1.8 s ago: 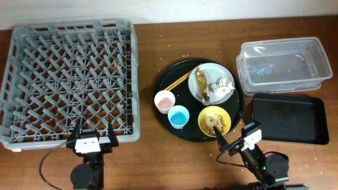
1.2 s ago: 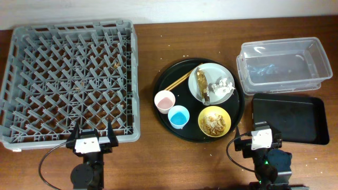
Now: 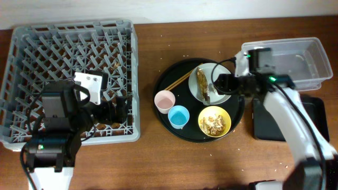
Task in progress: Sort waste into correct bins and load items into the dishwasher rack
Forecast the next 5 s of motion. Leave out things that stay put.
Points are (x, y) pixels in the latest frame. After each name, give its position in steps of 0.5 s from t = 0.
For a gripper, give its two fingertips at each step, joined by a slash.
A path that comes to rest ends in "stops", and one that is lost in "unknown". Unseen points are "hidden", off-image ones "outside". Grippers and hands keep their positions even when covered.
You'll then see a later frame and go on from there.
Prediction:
crumpled white napkin: (222, 88) (244, 81) (261, 76) (261, 75) hidden hidden (261, 75) hidden hidden hidden hidden
gold wrapper: (202, 85) (202, 85) (202, 85) (202, 85) hidden hidden (263, 62) hidden hidden (263, 62) (263, 62)
blue cup: (178, 117) (178, 117) (178, 117) (178, 117) (178, 117) (158, 103) (132, 93) (96, 94) hidden (63, 112) hidden
pink cup: (165, 101) (165, 101) (165, 101) (165, 101) (165, 101) (165, 101) (165, 101) (165, 101) (165, 101) (165, 101) (163, 93)
robot's left gripper: (103, 93)/(130, 98) (109, 98)/(134, 101) (109, 101)/(134, 104) (108, 102)/(133, 105) (107, 100)/(133, 102) (101, 87)/(122, 83) (140, 93)/(138, 101) (68, 109)/(84, 99) (59, 104)/(77, 94) (64, 100)/(85, 84) (103, 79)/(123, 75)
robot's right gripper: (215, 85)/(233, 86) (227, 75)/(227, 75) (220, 71)/(234, 72) (213, 84)/(213, 84) (222, 82)/(234, 84) (195, 107)/(195, 107) (147, 86)/(147, 86) (206, 86)/(222, 87) (207, 86)/(224, 87) (185, 91)/(199, 87) (176, 90)/(176, 90)

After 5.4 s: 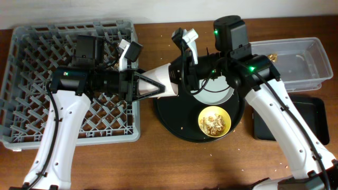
pink cup: (160, 82) (114, 97) (88, 110) stops
yellow bowl: (214, 121) (214, 121) (214, 121) (220, 116) (230, 107) (260, 105) (279, 105) (255, 106) (215, 114) (199, 117) (199, 117)
food scraps: (213, 124) (213, 124) (213, 124) (220, 119) (230, 110) (259, 118) (277, 125) (278, 123) stops
robot's left gripper: (166, 83)/(163, 88) (77, 105)/(94, 98) (81, 119)/(105, 108) (113, 78)/(133, 79) stops
robot's right gripper: (158, 76)/(158, 75) (192, 81)/(203, 78) (194, 84)/(206, 81) (198, 118)/(205, 117) (200, 123)/(200, 123) (255, 92)/(255, 92) (277, 99)/(277, 99) (270, 96)/(270, 96) (191, 128)/(191, 128) (184, 84)/(193, 82) (186, 96)/(192, 95)

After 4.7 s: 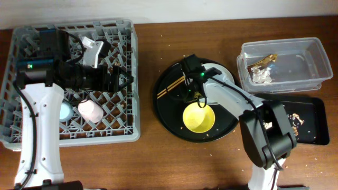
yellow bowl: (199, 117) (199, 117) (199, 117) (199, 117) (206, 113) stops
wooden chopstick: (180, 79) (180, 79) (180, 79) (180, 79) (176, 83) (172, 64) (137, 52) (123, 68) hidden hidden hidden
wooden chopstick: (180, 82) (180, 82) (180, 82) (182, 84) (177, 84) (177, 84) (177, 84) (177, 85) (177, 85) (177, 85) (140, 62)
robot's left gripper: (112, 78)/(133, 79) (112, 72)/(133, 75) (165, 77)/(174, 83) (174, 81)/(177, 83) (173, 88)/(173, 88) (167, 63)/(167, 63) (122, 59)/(122, 59) (127, 79)/(129, 79) (172, 79)/(178, 83) (171, 96)/(172, 96) (122, 76)/(123, 75)
robot's right gripper: (186, 95)/(193, 93) (183, 94)/(189, 92) (215, 85)/(235, 88) (215, 85)/(236, 88) (215, 85)/(236, 88) (215, 85)/(237, 88) stops

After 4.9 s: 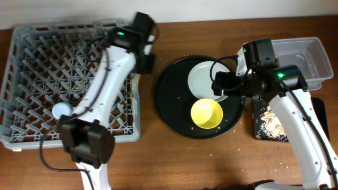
yellow bowl: (206, 113) (206, 113) (206, 113) (129, 88) (75, 70) (77, 72) hidden (95, 89) hidden (93, 89) (93, 89)
wooden chopstick: (142, 58) (134, 74) (131, 81) stops
pale grey plate: (211, 81) (211, 81) (211, 81) (211, 82) (212, 83) (212, 83) (212, 83) (175, 74) (123, 69) (106, 75) (107, 77)
robot's left gripper: (140, 69)/(140, 70) (127, 80)/(141, 79) (190, 113)/(199, 115) (90, 68)/(90, 68) (65, 76)/(65, 76) (75, 87)/(83, 86) (169, 66)/(185, 68) (183, 95)/(183, 95) (76, 66)/(76, 66) (90, 75)/(117, 74) (76, 98)/(113, 96)

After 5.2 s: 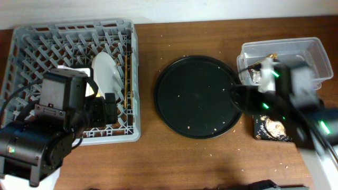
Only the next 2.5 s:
robot's left gripper: (75, 104)/(113, 102) (75, 104)/(113, 102) (76, 104)/(113, 102) (73, 117)/(102, 110) (83, 124)/(109, 118) (83, 124)/(109, 118)
robot's right gripper: (229, 92)/(259, 93) (224, 121)/(251, 111) (222, 121)/(248, 111) stops

